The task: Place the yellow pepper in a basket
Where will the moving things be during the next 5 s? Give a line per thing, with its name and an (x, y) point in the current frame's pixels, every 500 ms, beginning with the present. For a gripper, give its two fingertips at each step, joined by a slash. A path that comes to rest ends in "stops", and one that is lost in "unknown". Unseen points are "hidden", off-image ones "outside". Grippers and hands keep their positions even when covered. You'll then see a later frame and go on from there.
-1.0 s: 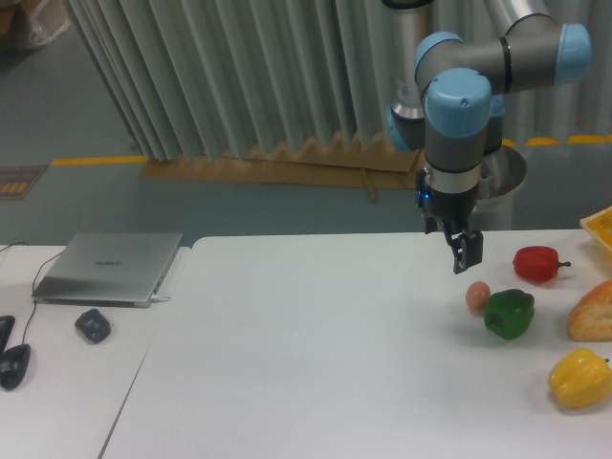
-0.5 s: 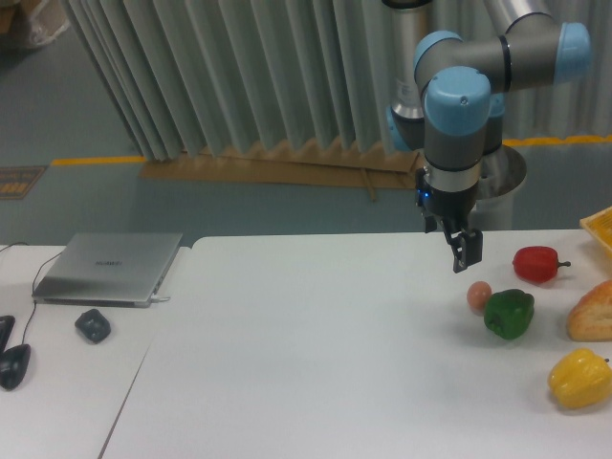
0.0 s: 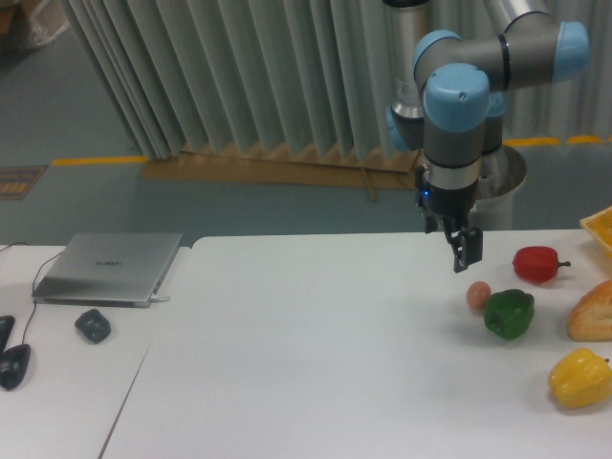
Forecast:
yellow bell pepper: (580, 379) (580, 379) (580, 379) (580, 379) (580, 379) (580, 379) (580, 379) (578, 379) (577, 379) (573, 371) (563, 339)
gripper: (459, 266)/(432, 232) (460, 273)/(432, 239) (489, 288)/(456, 258) (511, 303)/(477, 272) (577, 332)/(533, 303) (606, 357)/(558, 328) (605, 377)/(558, 345) (604, 383)/(559, 350) (598, 380)/(566, 357) (591, 377)/(567, 359) (579, 335)/(553, 317)

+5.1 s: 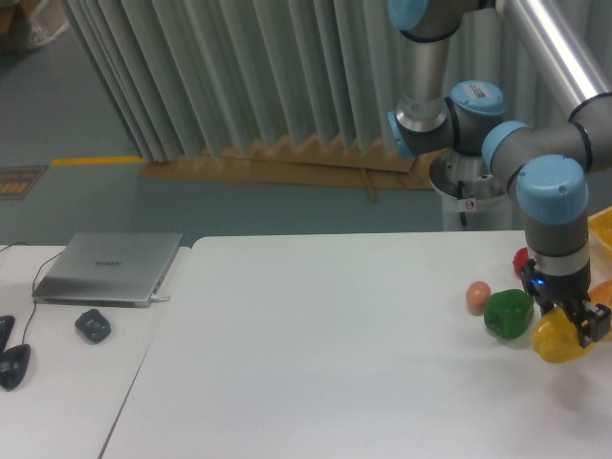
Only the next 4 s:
yellow bell pepper: (561, 335) (587, 306) (610, 291) hidden hidden hidden hidden hidden hidden
gripper: (577, 333)/(552, 315) (608, 309)/(585, 290) outside outside outside outside outside outside outside/(598, 258)

